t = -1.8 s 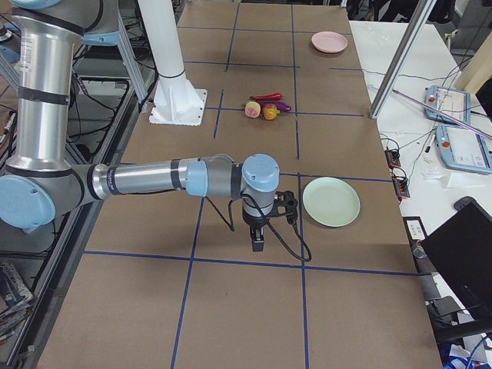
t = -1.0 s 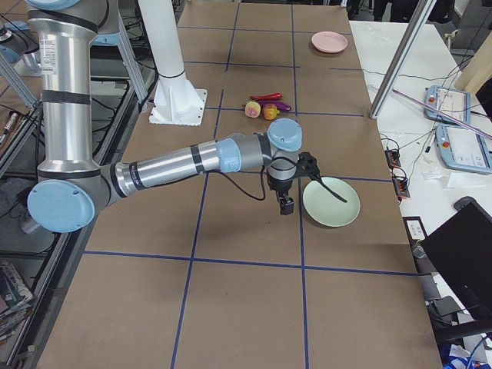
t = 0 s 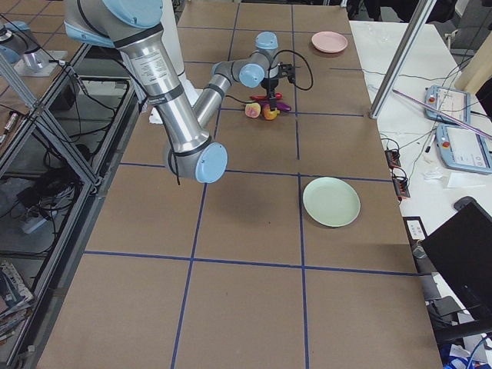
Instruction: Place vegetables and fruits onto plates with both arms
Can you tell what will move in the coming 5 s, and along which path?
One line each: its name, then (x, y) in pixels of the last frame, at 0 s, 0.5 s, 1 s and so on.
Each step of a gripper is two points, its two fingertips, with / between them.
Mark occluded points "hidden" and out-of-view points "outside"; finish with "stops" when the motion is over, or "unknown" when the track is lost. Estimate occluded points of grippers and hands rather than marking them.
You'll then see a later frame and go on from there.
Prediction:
yellow-pink peach: (252, 109) (252, 109) (252, 109) (252, 109) (252, 109) (267, 102) (287, 124) (309, 154) (324, 174) hidden hidden
robot's right gripper: (269, 97)/(272, 111) (261, 94)/(263, 106) (255, 101)/(257, 111) (252, 104)/(253, 114) (252, 104)/(253, 112) (260, 95)/(263, 103) (290, 113)/(296, 121) (317, 158)/(325, 169) (321, 193)/(330, 205) (321, 197)/(332, 211) (326, 200)/(334, 221)

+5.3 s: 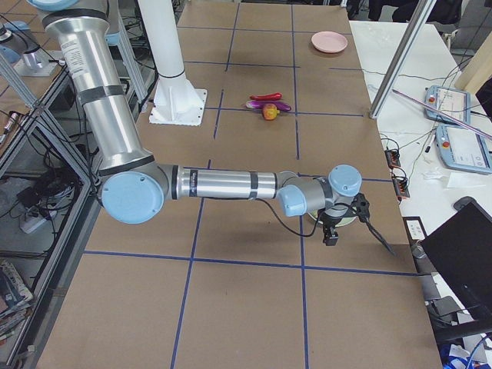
purple eggplant: (269, 105) (269, 105) (269, 105) (269, 105) (269, 105) (269, 105) (269, 103) (269, 101) (290, 79) (313, 54) (333, 33)
robot's left gripper: outside (283, 14)/(282, 19) (271, 46)/(270, 54) (259, 78)/(261, 87) (258, 97)/(260, 107) (258, 102)/(260, 111) (258, 106)/(258, 109) (259, 95)/(260, 98) (287, 57)/(289, 59) (316, 37)/(318, 40) (320, 37)/(322, 39)
robot's right gripper: (320, 218)/(324, 242) (294, 225)/(296, 250) (278, 229)/(279, 255) stops

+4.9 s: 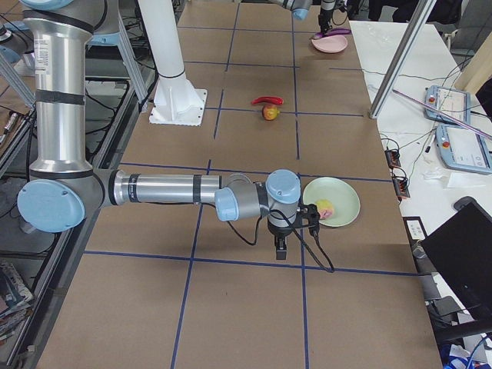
red-yellow pomegranate: (270, 111) (270, 111) (270, 111) (270, 111) (270, 111) (270, 111) (270, 111) (271, 111) (278, 111) (286, 111) (304, 140)
robot's left gripper: (320, 37)/(322, 39) (320, 30)/(322, 36) (317, 20)/(319, 27) (313, 17)/(314, 23) stops
robot's right gripper: (279, 229)/(280, 255) (280, 226)/(282, 252) (284, 200)/(288, 224) (290, 151)/(297, 170) (283, 111)/(288, 126) (271, 93)/(274, 105) (269, 97)/(271, 108) (267, 106)/(270, 116) (267, 110)/(270, 118) (284, 109)/(287, 117) (315, 136)/(323, 145)

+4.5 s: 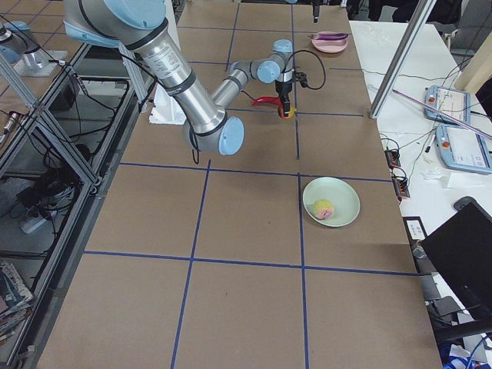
red-yellow pomegranate: (286, 111) (304, 141) (323, 172) (332, 186) stops
red chili pepper: (268, 100) (268, 100) (268, 100) (268, 100) (268, 100) (268, 100) (268, 100) (268, 100) (268, 101) (268, 101) (287, 79)
robot's left gripper: (312, 18)/(313, 25) (312, 20)/(312, 27) (312, 20)/(313, 27) (312, 21)/(313, 28) (310, 35)/(311, 41) (305, 57)/(307, 64) (296, 77)/(299, 85) (281, 91)/(285, 100) (269, 99)/(271, 105) (266, 100)/(267, 104) (286, 70)/(287, 72)
robot's right gripper: (285, 109)/(288, 117) (315, 137)/(323, 147) (326, 177)/(336, 188) (327, 179)/(338, 194) (336, 177)/(345, 196) (307, 194)/(311, 216) (263, 221)/(264, 245) (254, 227)/(255, 252) stops

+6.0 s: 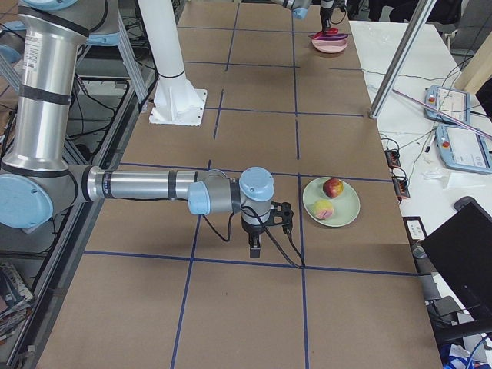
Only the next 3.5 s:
robot's left gripper: (322, 35)/(323, 37) (322, 28)/(323, 36) (313, 18)/(313, 25) (292, 3)/(290, 11) outside outside stops

